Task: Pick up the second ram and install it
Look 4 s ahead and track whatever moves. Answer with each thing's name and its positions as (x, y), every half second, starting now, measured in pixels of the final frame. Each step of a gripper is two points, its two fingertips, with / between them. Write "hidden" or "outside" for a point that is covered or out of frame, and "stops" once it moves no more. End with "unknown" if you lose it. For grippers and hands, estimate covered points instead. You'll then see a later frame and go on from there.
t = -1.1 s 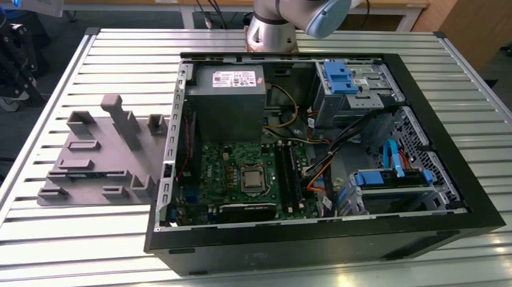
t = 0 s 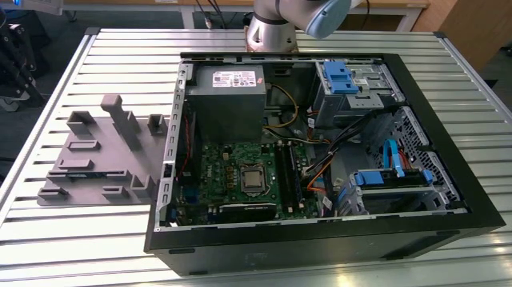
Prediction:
gripper: (41, 109)/(41, 110) (42, 109)/(42, 110) (45, 110)/(43, 113) (46, 110)/(42, 117) (46, 113)/(42, 120) (47, 116)/(43, 123) (50, 118)/(46, 126) stops

